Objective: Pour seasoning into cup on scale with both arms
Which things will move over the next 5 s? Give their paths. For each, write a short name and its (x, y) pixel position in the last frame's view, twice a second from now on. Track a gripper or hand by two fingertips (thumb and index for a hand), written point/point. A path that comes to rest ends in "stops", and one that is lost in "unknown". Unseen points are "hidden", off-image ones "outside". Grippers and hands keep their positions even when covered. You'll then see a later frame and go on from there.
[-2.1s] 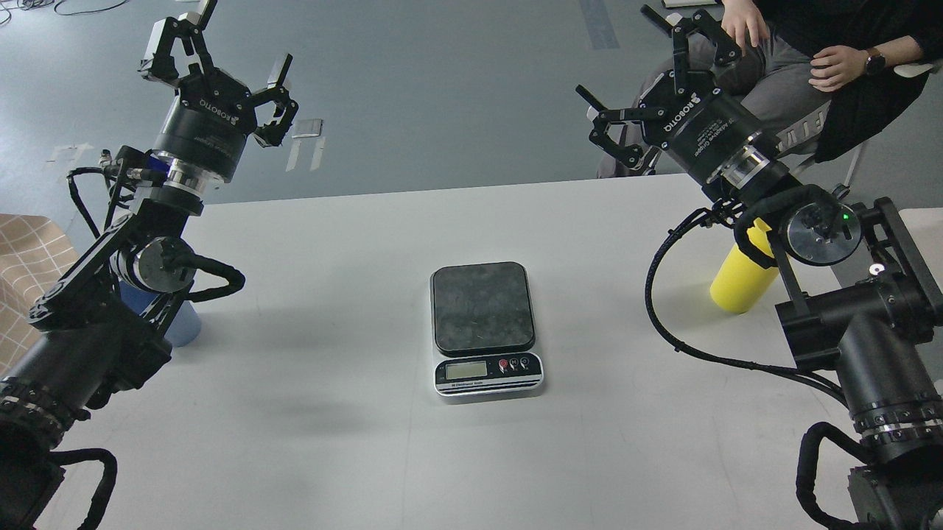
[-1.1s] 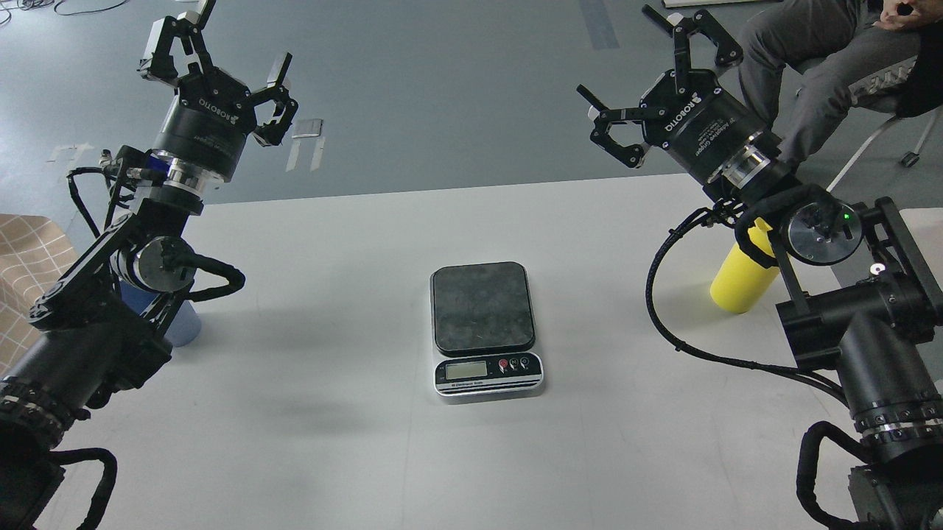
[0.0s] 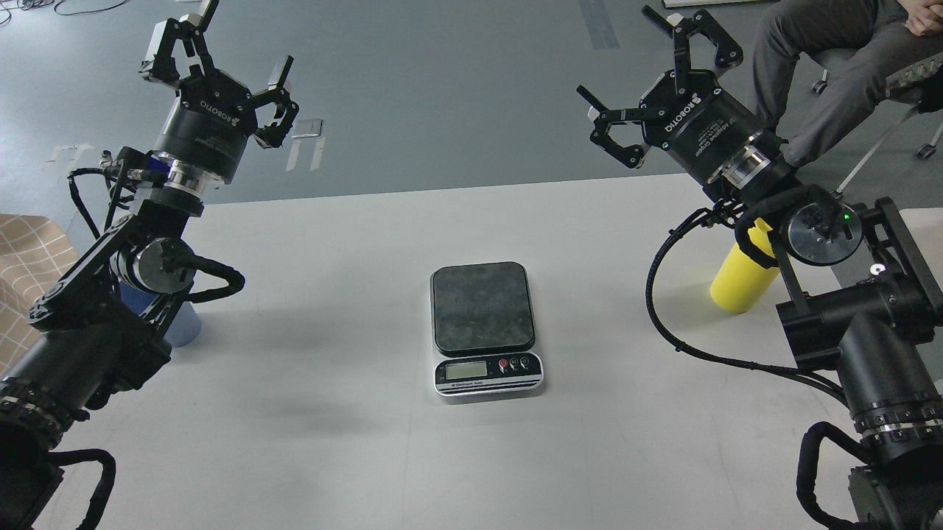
hand on the right: (914, 10)/(905, 24) (911, 9)/(902, 21) (912, 11)/(903, 23) (927, 21)/(921, 34) outside outside outside outside outside outside outside
robot's left gripper: outside/(277, 52) (208, 0)/(278, 53) (215, 2)/(280, 56) (305, 62)/(294, 96) (212, 170)/(155, 142) (119, 229)/(56, 207) (130, 251)/(70, 236) (140, 268)/(88, 257) (134, 278)/(95, 272) (130, 277)/(105, 273) (129, 280)/(109, 278)

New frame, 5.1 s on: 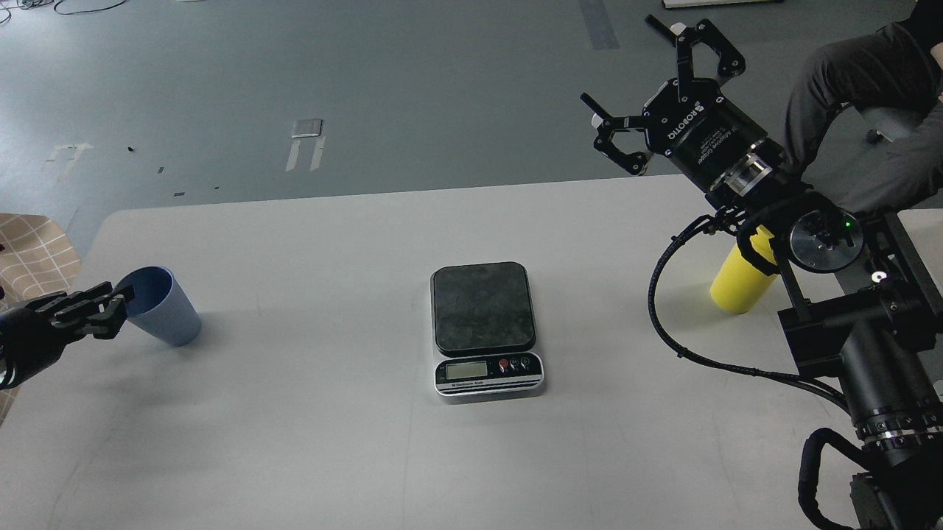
blue ribbed cup: (159, 306) (189, 255) (266, 175) (388, 194) (463, 247) (484, 281) (472, 288) stops
robot's left gripper: (123, 281)/(117, 280) (128, 270)/(128, 270) (216, 131)/(216, 131) (372, 149)/(372, 149) (468, 223)/(468, 223) (487, 240)/(487, 240) (462, 247)/(462, 247) (474, 261)/(452, 233) (476, 263)/(447, 227) (463, 133)/(428, 130) outside/(294, 51)

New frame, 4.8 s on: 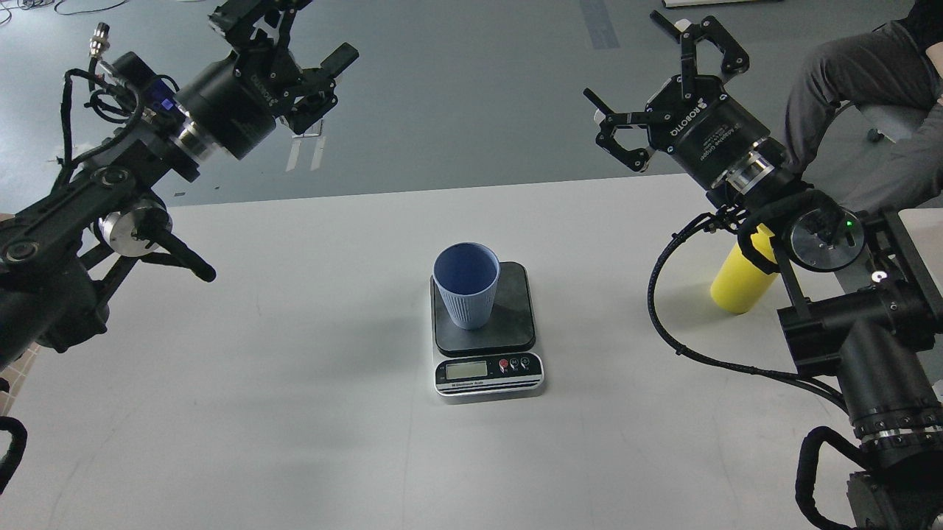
yellow squeeze bottle: (757, 258) (757, 258) (757, 258) (757, 258) (757, 258) (757, 258) (757, 258) (759, 257) (767, 254) (763, 210) (750, 137)
robot's left gripper: outside/(359, 44) (168, 68)/(235, 116) (166, 82)/(232, 128) (166, 84)/(232, 130) (168, 92)/(233, 137) stops
robot's right gripper: (654, 14)/(591, 82) (653, 17)/(591, 86) (677, 10)/(607, 81) (844, 64)/(747, 121) (897, 197)/(805, 231) (840, 285)/(768, 301) (816, 266)/(747, 280) (809, 249)/(743, 261) (788, 238)/(749, 244) (779, 235)/(757, 238) (799, 158)/(776, 164)

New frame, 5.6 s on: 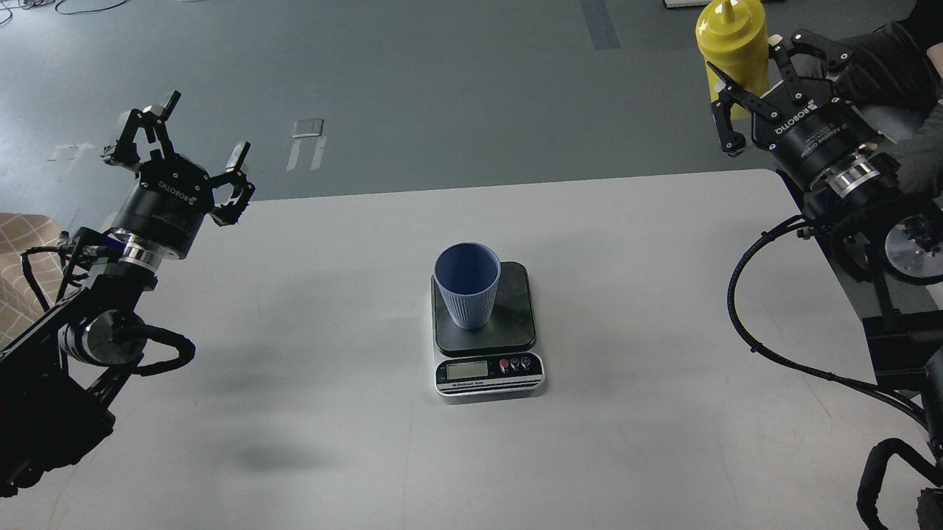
yellow squeeze bottle: (735, 53) (663, 20) (576, 30) (561, 68) (522, 140) (492, 154) (483, 154) (493, 133) (557, 70) (664, 62) (703, 137)
robot's right gripper: (744, 32)/(723, 50) outside/(654, 16) outside/(572, 20) (534, 75)/(552, 79) (498, 157)/(516, 155) (484, 169)/(484, 169) (471, 170)/(471, 170) (471, 167)/(471, 167) (517, 76)/(517, 76) (698, 43)/(697, 43) (798, 127)/(785, 131)

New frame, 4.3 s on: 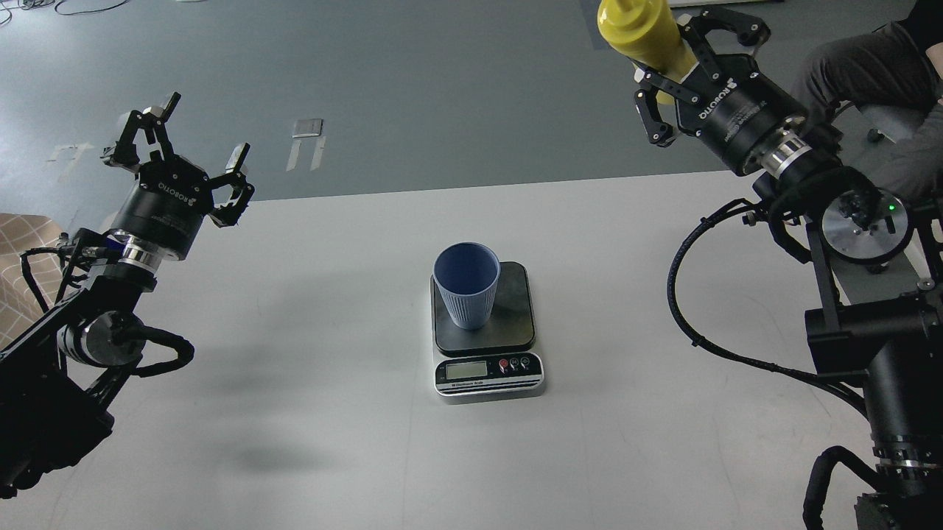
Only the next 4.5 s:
yellow squeeze bottle: (651, 38) (691, 114) (731, 189) (737, 234) (732, 257) (722, 269) stops
hand on the left: outside outside outside outside outside outside (939, 121)/(922, 132) (932, 102)/(916, 112) outside outside
hand on the right: outside outside outside outside (914, 103)/(900, 112) (914, 115)/(903, 124) outside outside outside (930, 82)/(922, 99)
robot's left gripper: (169, 95)/(234, 141) (170, 93)/(234, 139) (172, 96)/(236, 141) (172, 95)/(236, 140) (172, 94)/(236, 140) (172, 93)/(236, 139) (171, 95)/(235, 140) (169, 88)/(234, 134) (163, 9)/(236, 64) outside/(282, 10)
robot's right gripper: (630, 27)/(630, 28) (782, 102)/(770, 107) (779, 172)/(767, 175) (744, 221)/(732, 224) (763, 243)/(712, 255) (772, 249)/(710, 263) (779, 252)/(710, 275) (811, 166)/(726, 205) outside/(765, 56) outside/(600, 59)

